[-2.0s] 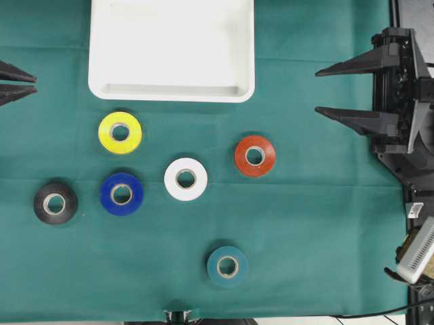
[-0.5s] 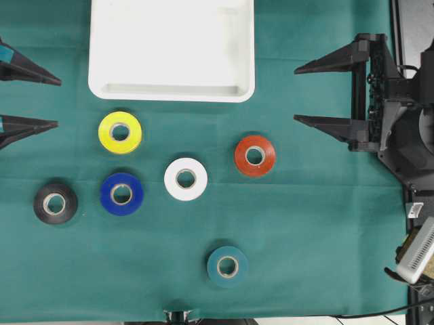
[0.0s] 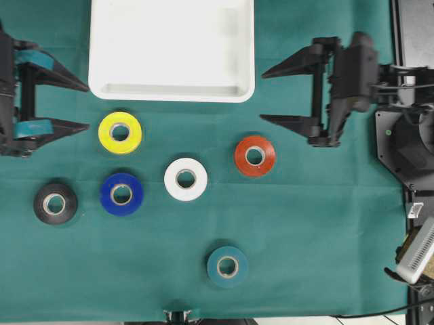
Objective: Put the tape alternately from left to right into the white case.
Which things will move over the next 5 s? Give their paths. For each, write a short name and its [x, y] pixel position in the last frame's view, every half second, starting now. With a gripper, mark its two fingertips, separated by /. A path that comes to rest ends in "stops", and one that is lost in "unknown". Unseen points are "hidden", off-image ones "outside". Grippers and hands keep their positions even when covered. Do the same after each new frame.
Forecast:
robot's left gripper: [88, 85]/[88, 133] [117, 94]/[118, 139] [119, 94]/[120, 139] [119, 95]/[120, 139] [118, 94]/[119, 139] [118, 94]/[119, 139] [118, 94]/[119, 139] [105, 96]/[106, 140] [70, 93]/[71, 138] [59, 92]/[59, 138] [59, 93]/[59, 138]
robot's right gripper: [264, 119]/[267, 75] [237, 125]/[241, 84] [229, 126]/[233, 85] [229, 125]/[233, 85] [226, 125]/[230, 84] [197, 142]/[198, 101] [170, 150]/[169, 110] [155, 150]/[155, 110] [142, 151]/[141, 111] [129, 153]/[128, 114] [127, 159]/[125, 121]

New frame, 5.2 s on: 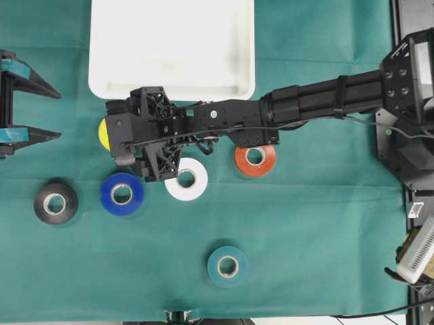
yellow tape roll: [120, 133] [120, 133] [120, 133] [120, 133] [117, 132] [119, 128] [135, 109] [157, 51] [166, 29] [170, 18] [173, 20]
robot's right gripper: [126, 159]/[125, 123] [124, 161]/[123, 129] [123, 150]/[123, 143] [123, 150]/[123, 144] [117, 150]/[117, 144] [116, 150]/[116, 144] [136, 125]/[136, 120] [154, 64]/[155, 58] [161, 35]/[162, 30] [164, 31]/[166, 26] [168, 36]/[170, 28]

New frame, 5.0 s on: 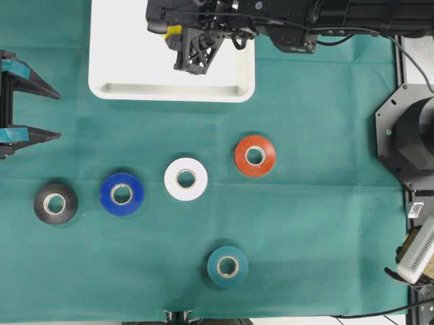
robot's left gripper: [59, 93]/[60, 138] [59, 93]/[60, 138] [59, 93]/[60, 138] [59, 93]/[59, 138] [59, 93]/[59, 138] [59, 93]/[59, 138] [59, 93]/[60, 138] [66, 97]/[67, 141] [103, 116]/[102, 160] [138, 130]/[142, 171] [155, 138]/[170, 173]
robot's right gripper: [168, 35]/[170, 28] [165, 49]/[176, 14] [162, 59]/[171, 22] [169, 102]/[172, 63] [197, 128]/[197, 87] [225, 134]/[224, 94] [229, 136]/[228, 96] stops

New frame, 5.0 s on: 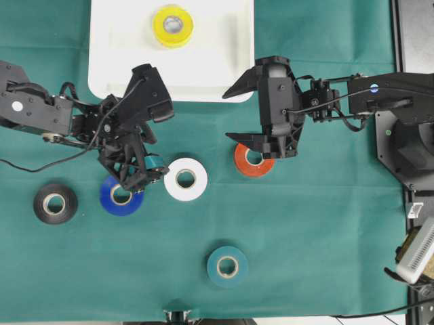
white tape roll: [186, 179] [186, 179] [186, 179] [186, 179] [186, 179] [184, 178] [178, 177] [170, 171] [149, 134] [136, 101] [130, 78]
robot's left gripper: [155, 138]/[170, 173] [166, 142]/[182, 176] [172, 146]/[188, 179] [173, 147]/[189, 179] [179, 159]/[184, 169] [179, 160]/[183, 170] [173, 157]/[178, 168] [167, 151]/[170, 162] [144, 112]/[148, 123] [125, 78]/[129, 90] [127, 54]/[132, 66]

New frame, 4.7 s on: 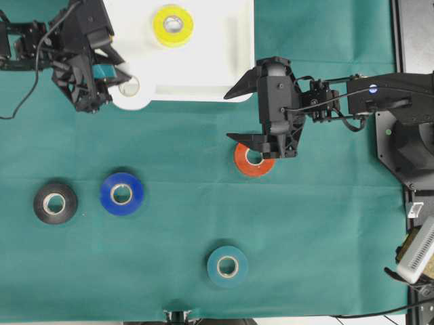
white tape roll: [130, 87] [130, 72] [130, 70] [134, 65] stops
robot's left gripper: [126, 64]/[130, 76] [126, 52]/[131, 63] [126, 51]/[131, 62] [122, 37]/[137, 76] [121, 38]/[137, 77] [110, 56]/[121, 98] [107, 83]/[111, 128] [107, 99]/[107, 145] stops
robot's right gripper: [229, 137]/[229, 98] [229, 137]/[229, 99] [228, 138]/[229, 99] [228, 137]/[229, 99] [228, 138]/[229, 99] [228, 137]/[229, 99] [228, 137]/[229, 99] [228, 137]/[229, 99] [228, 138]/[229, 99] [233, 175]/[227, 135] [244, 218]/[231, 179]

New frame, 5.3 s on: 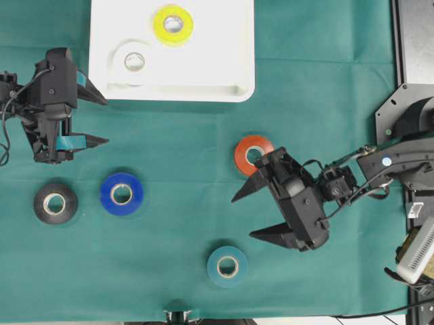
teal tape roll: [227, 267] [227, 267] [227, 267] [227, 267] [227, 267] [226, 266] [223, 261] [220, 255] [212, 200] [200, 134] [191, 99]
robot's right gripper: [253, 238]/[237, 200] [240, 251]/[223, 214] [232, 268]/[218, 232] [227, 270]/[213, 234] [223, 262]/[216, 243] [221, 255]/[219, 251] [216, 258]/[215, 254] [214, 245]/[213, 240] [209, 192]/[208, 187] [199, 119]/[199, 114] [185, 74]/[185, 69]

